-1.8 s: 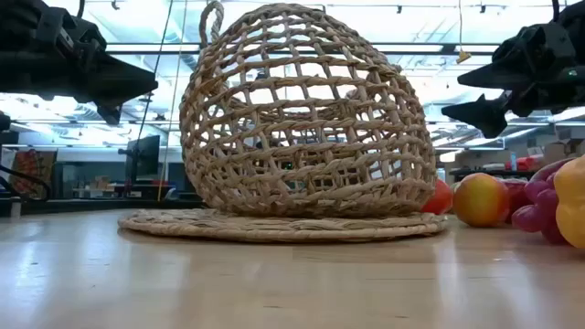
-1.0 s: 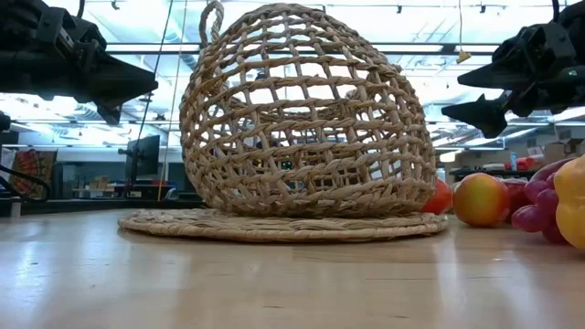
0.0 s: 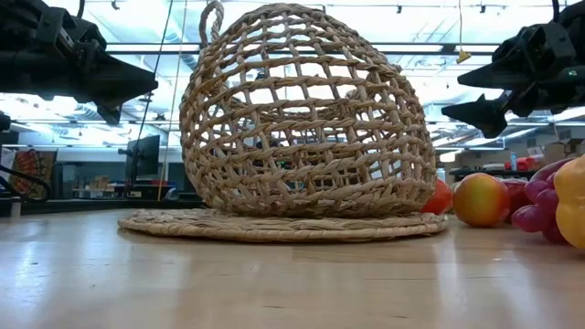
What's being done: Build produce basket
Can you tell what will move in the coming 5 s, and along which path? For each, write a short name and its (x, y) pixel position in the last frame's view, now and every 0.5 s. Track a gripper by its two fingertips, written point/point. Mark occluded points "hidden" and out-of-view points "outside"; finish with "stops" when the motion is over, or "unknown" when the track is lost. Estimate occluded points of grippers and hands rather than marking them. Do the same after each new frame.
robot's left gripper: (158, 86)/(155, 80) (158, 87)/(155, 80) (158, 88)/(156, 79) (160, 94)/(159, 84) (161, 93)/(161, 83) (161, 81)/(161, 70) stops
robot's right gripper: (455, 84)/(441, 114) (455, 84)/(441, 114) (455, 84)/(441, 114) (455, 83)/(441, 113) (455, 83)/(441, 113) (447, 40)/(440, 79) (459, 35)/(453, 75) (452, 13)/(444, 54) (405, 25)/(411, 61) (356, 13)/(364, 47) (344, 21)/(351, 55)

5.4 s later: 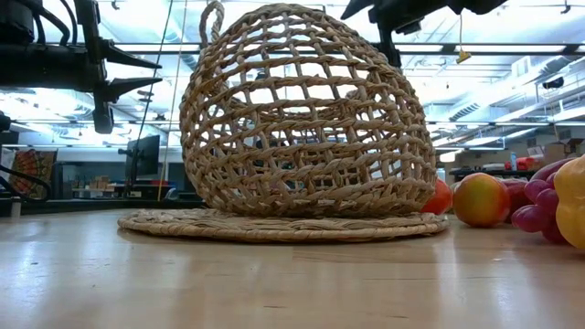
robot's right gripper: (342, 20)/(347, 54) (331, 18)/(336, 53) outside/(326, 34) outside/(385, 27) (393, 34)/(418, 57) (422, 93)/(456, 100) (447, 126)/(481, 128) (462, 160)/(504, 158) (454, 158)/(496, 162) (462, 162)/(504, 166) (471, 164)/(509, 166)

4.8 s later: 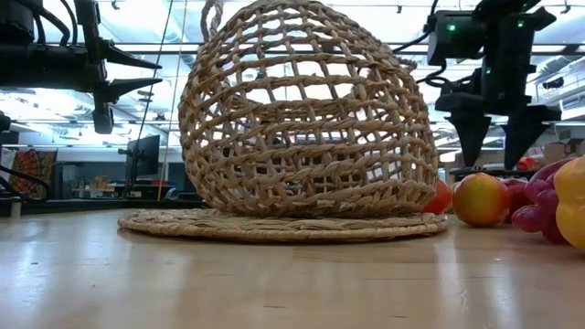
woven wicker basket: (307, 113) (312, 112) (329, 114) stops
robot's right gripper: (470, 166)/(509, 168) (481, 160)/(517, 162) (453, 133)/(489, 146) (459, 140)/(496, 155) (446, 100)/(480, 119) (475, 72)/(503, 94) (482, 69)/(502, 97) (518, 87)/(522, 95) (560, 110)/(559, 113) (521, 99)/(526, 111) (503, 112)/(521, 132)

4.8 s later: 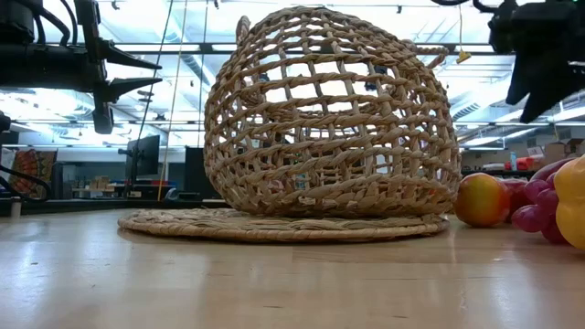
woven wicker basket: (331, 118) (331, 118) (331, 118) (301, 117) (285, 118) stops
red-yellow mango: (481, 199) (481, 199) (481, 199) (481, 199) (481, 199) (481, 199) (487, 200) (449, 113) (419, 44) hidden hidden
robot's right gripper: (509, 105)/(524, 123) (534, 121)/(543, 142) (511, 113)/(472, 125) (475, 152)/(434, 147) (449, 139)/(411, 136) (509, 161)/(445, 158) (530, 213)/(462, 206) (493, 189)/(449, 186) outside/(388, 40) outside outside

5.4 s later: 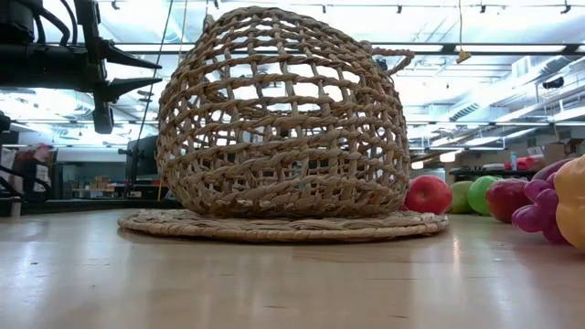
red-yellow mango: hidden hidden (265, 2) (265, 16) (267, 43) (271, 79) (278, 87) (283, 99) (284, 109) (290, 123) (289, 123)
robot's right gripper: outside outside outside (256, 14)/(255, 19) (268, 55)/(262, 56) (270, 95)/(262, 94) (280, 100)/(269, 99) (289, 116)/(277, 115) (289, 124)/(276, 126) (301, 141)/(287, 144) (294, 135)/(281, 142)

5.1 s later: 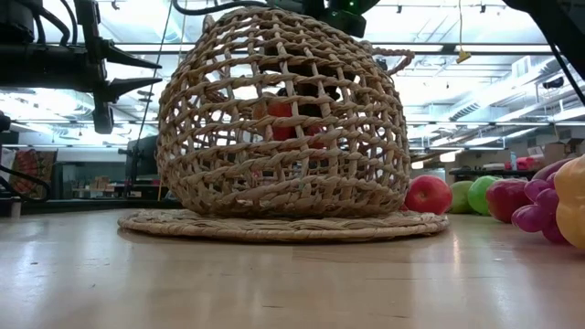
red-yellow mango: (289, 122) (285, 138) (277, 173) (276, 173) (279, 178) stops
robot's right gripper: (294, 135)/(281, 142) (292, 129)/(282, 144) (279, 100)/(272, 116) (280, 104)/(281, 106) (297, 78)/(301, 71) (351, 59)/(369, 62) (380, 83)/(401, 86) (383, 132)/(407, 135) (375, 156)/(398, 158) (380, 184)/(404, 184) (387, 193)/(410, 193)

